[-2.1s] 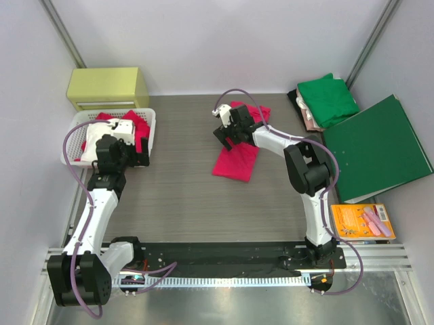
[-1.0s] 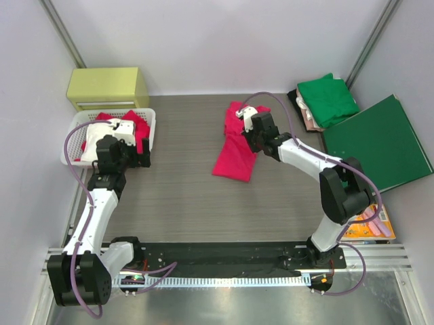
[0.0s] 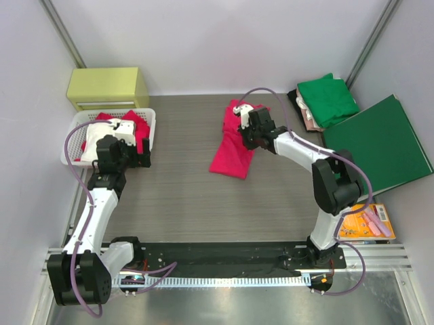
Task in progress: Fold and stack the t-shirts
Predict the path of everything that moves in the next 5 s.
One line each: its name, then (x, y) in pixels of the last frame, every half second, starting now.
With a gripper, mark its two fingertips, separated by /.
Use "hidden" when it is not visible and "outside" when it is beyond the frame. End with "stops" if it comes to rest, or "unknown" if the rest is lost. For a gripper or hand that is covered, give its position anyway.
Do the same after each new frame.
red t-shirt: (237, 140) (237, 140) (237, 140) (237, 140) (237, 146) (235, 158) (233, 170) (233, 176) stops
robot's left gripper: (126, 150)/(149, 152) (127, 151)/(150, 152) (126, 150)/(150, 152) (126, 150)/(150, 152) (127, 151)/(150, 152) (127, 151)/(150, 152) (127, 151)/(150, 153) (172, 161)/(188, 169) (146, 151)/(168, 158) (134, 150)/(158, 156) (132, 149)/(156, 154)
robot's right gripper: (244, 144)/(244, 144) (242, 148)/(242, 148) (238, 143)/(241, 141) (232, 156)/(245, 147) (226, 165)/(239, 154) (230, 202)/(238, 188) (233, 205)/(239, 186) (261, 178)/(276, 157) (249, 209)/(253, 186) (241, 237)/(238, 214) (233, 230)/(231, 209)

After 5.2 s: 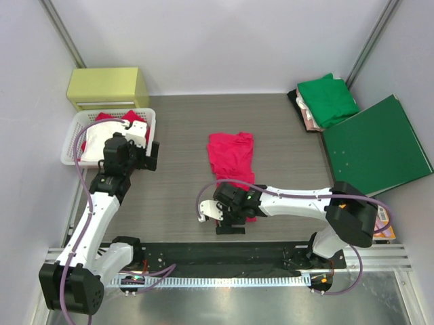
red t-shirt: (233, 176) (233, 177) (233, 176) (230, 169) (228, 164) (230, 157) (230, 153) stops
robot's left gripper: (131, 148)/(155, 154) (132, 149)/(156, 154) (132, 149)/(156, 155) (132, 151)/(156, 156) (132, 151)/(156, 157) (134, 153)/(157, 159) (135, 155)/(159, 160) (137, 155)/(160, 161) (139, 157)/(162, 163) stops
robot's right gripper: (233, 231)/(230, 210) (235, 221)/(234, 209) (234, 214)/(234, 213) (224, 191)/(224, 191) (228, 163)/(228, 162) (234, 137)/(234, 137) (233, 127)/(233, 127) (238, 122)/(247, 107) (240, 128)/(240, 128) (244, 162)/(244, 162) (251, 158)/(251, 158)

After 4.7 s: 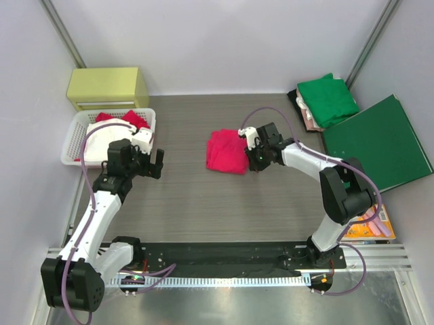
red t-shirt: (230, 152) (230, 152) (234, 154) (241, 157) (245, 159) (245, 159) (245, 159) (245, 159) (245, 159) (245, 160) (245, 165)
robot's left gripper: (140, 157)/(162, 164) (141, 158)/(163, 164) (141, 158)/(163, 164) (141, 159)/(163, 165) (142, 159)/(164, 165) (191, 155)/(206, 171) (220, 166)/(234, 176) (229, 147)/(244, 157) (237, 145)/(237, 145) (241, 148)/(241, 148) (232, 142)/(232, 142)
robot's right gripper: (251, 168)/(251, 168) (245, 148)/(245, 148) (246, 153)/(246, 153) (255, 159)/(255, 159) (250, 141)/(251, 140) (268, 149)/(269, 148) (261, 161)/(266, 157) (262, 156)/(262, 156) (261, 158)/(261, 158) (253, 162)/(253, 162) (256, 173)/(256, 173)

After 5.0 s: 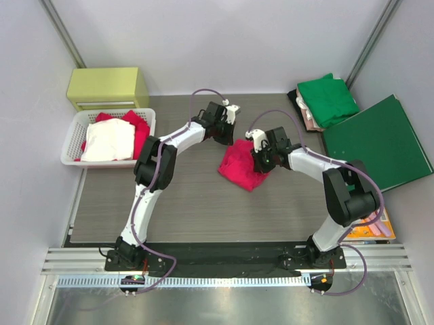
red t-shirt: (244, 165) (251, 172) (251, 172) (251, 172) (250, 171) (238, 160) (220, 150) (211, 153) stops
robot's left gripper: (233, 143)/(233, 143) (230, 144)/(230, 144) (238, 139)/(238, 139) (232, 162)/(232, 162) (231, 171)/(231, 171) (212, 154)/(212, 154) (192, 140)/(192, 140) (192, 140)/(192, 140) (193, 144)/(193, 144) (210, 160)/(210, 160) (209, 170)/(209, 170)
robot's right gripper: (255, 170)/(255, 170) (258, 178)/(258, 178) (257, 177)/(257, 177) (257, 177)/(257, 177) (257, 177)/(257, 177) (247, 168)/(247, 168) (223, 154)/(223, 154) (209, 160)/(212, 156) (219, 154)/(227, 138) (251, 169)/(251, 169) (237, 160)/(237, 160)

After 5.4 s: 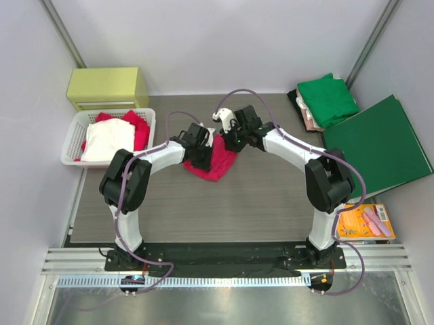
robot's left gripper: (211, 170)/(211, 170) (211, 170)/(211, 170) (212, 170)/(212, 170) (209, 164)/(209, 164) (199, 152)/(199, 152) (197, 146)/(197, 146) (196, 148)/(196, 148) (196, 148)/(196, 148) (197, 148)/(197, 148) (199, 148)/(199, 148) (187, 138)/(187, 138)
robot's right gripper: (226, 148)/(226, 148) (219, 160)/(219, 160) (234, 180)/(234, 180) (240, 162)/(240, 162) (242, 162)/(242, 162) (244, 162)/(244, 162) (237, 156)/(237, 156) (223, 148)/(223, 148) (226, 160)/(226, 160) (230, 164)/(230, 164) (232, 157)/(240, 147)

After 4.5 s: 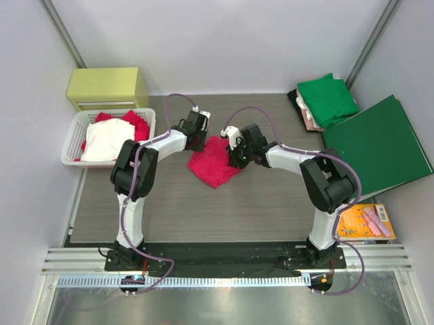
red t-shirt: (216, 161) (216, 161) (216, 161) (216, 161) (213, 165) (181, 199) (167, 207) (166, 206) stops
robot's left gripper: (199, 148)/(199, 148) (189, 141)/(189, 141) (144, 109)/(167, 113) (124, 128)/(147, 132) (115, 129)/(140, 131) (113, 129)/(138, 131) (114, 131)/(139, 133) (118, 133)/(142, 134) (123, 134)/(147, 137) (126, 141)/(149, 145) (125, 142)/(148, 146)
robot's right gripper: (230, 164)/(230, 164) (232, 159)/(239, 150) (244, 160)/(244, 160) (223, 156)/(223, 156) (215, 170)/(215, 170) (184, 202)/(184, 202) (172, 211)/(172, 211) (167, 208)/(167, 208) (170, 164)/(170, 164) (300, 106)/(300, 106) (315, 89)/(316, 89)

